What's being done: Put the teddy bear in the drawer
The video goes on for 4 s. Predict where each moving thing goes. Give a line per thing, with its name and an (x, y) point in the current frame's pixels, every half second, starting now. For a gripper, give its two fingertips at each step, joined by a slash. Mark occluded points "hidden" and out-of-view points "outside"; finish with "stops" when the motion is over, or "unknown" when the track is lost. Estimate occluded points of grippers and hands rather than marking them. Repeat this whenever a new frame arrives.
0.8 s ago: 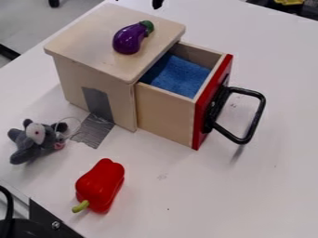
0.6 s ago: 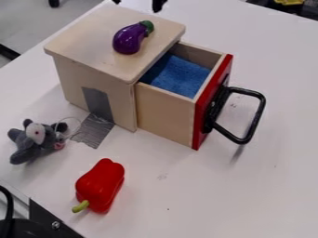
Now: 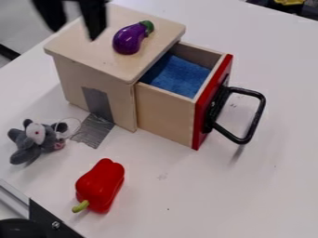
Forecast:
gray plush teddy bear: (36, 141) (36, 141) (36, 141) (34, 139) (33, 139) (47, 111) (70, 63) (148, 50) (195, 43)
black robot gripper: (56, 31)/(93, 40) (13, 66)/(43, 81) (1, 108)/(28, 127) (0, 140)/(24, 159) (3, 151)/(22, 165) (17, 133)/(34, 142) (40, 97)/(56, 102) (121, 79)/(137, 83) (170, 68)/(186, 72)

